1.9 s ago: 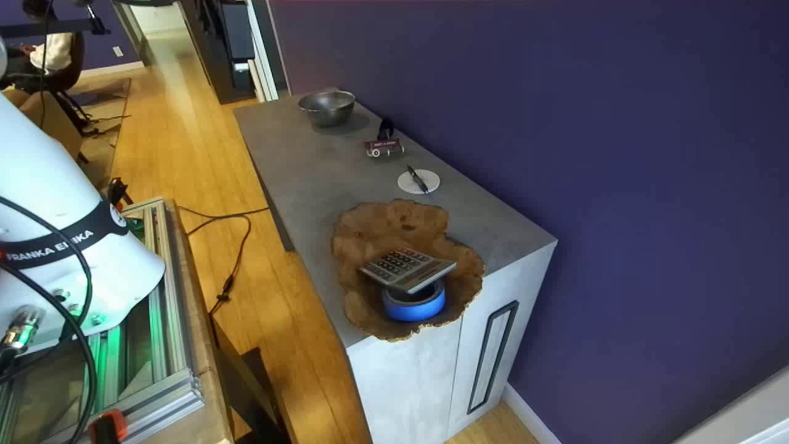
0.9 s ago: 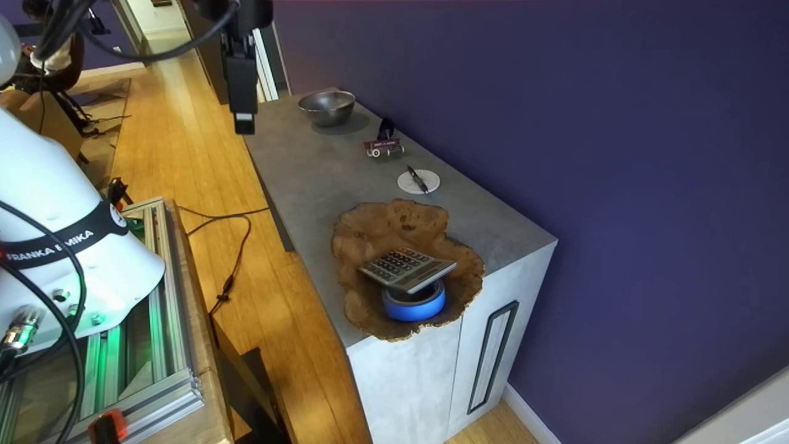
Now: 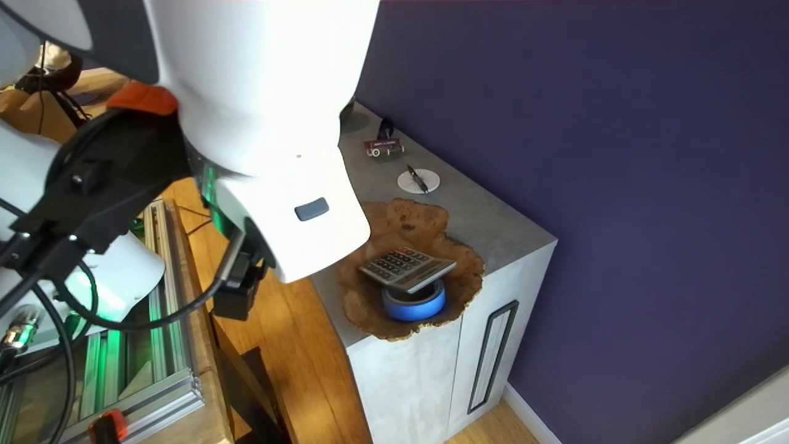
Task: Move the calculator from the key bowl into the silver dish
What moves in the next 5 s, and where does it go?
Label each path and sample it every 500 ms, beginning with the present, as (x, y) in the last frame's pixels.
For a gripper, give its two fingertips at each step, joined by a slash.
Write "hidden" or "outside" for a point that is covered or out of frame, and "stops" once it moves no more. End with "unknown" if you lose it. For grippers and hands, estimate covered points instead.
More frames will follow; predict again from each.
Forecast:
gripper: (245, 302)/(270, 235) (308, 264)/(313, 201) (372, 246)/(356, 186) (370, 255)/(357, 194) (374, 301)/(369, 237) (394, 310)/(386, 247) (401, 292)/(392, 245) (413, 304)/(399, 244) (415, 298)/(399, 243) (415, 293)/(399, 242) (396, 267)/(390, 245)

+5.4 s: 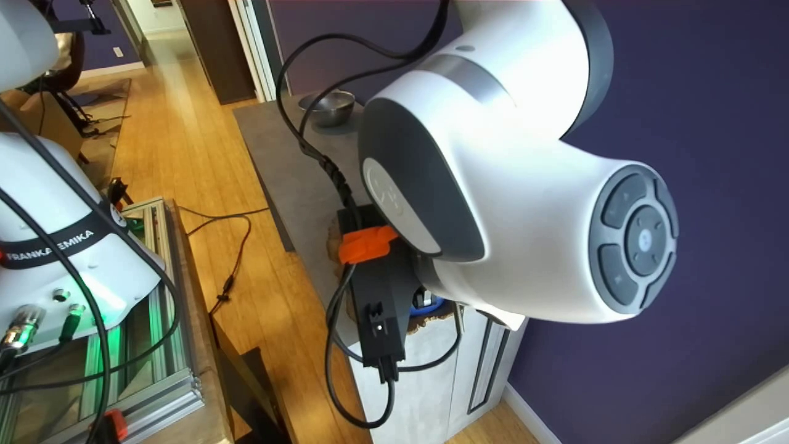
gray calculator: hidden hidden (349, 124) (325, 109) (301, 112) (290, 110) (299, 102) (308, 98) (309, 98) (310, 97) (317, 99)
gripper: (394, 262)/(392, 255) (384, 221)/(383, 212) (346, 129)/(343, 121) (327, 123)/(323, 115) (297, 135)/(293, 129) (276, 117)/(272, 113) (295, 104)/(292, 99) (302, 88)/(300, 84) (319, 80)/(318, 75) (310, 96)/(308, 92) (326, 90)/(325, 86)

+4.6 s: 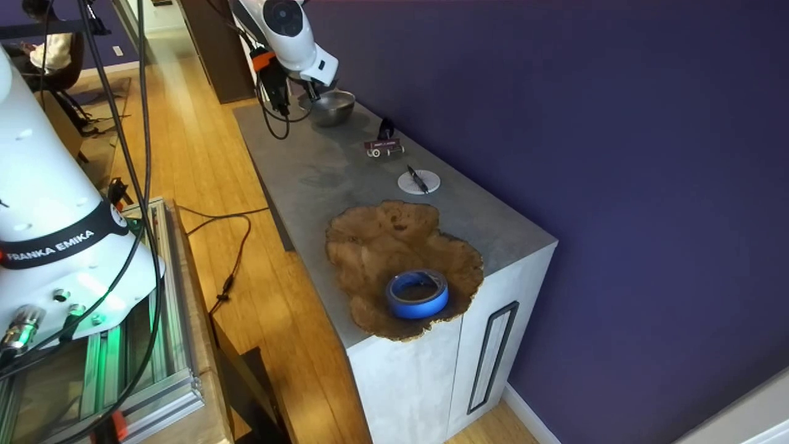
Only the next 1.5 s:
gray calculator: (311, 96) (318, 100) (323, 104) (324, 106)
gripper: (311, 93)/(309, 89) (328, 94)/(327, 90) (322, 104)/(321, 100) (327, 107)/(322, 98)

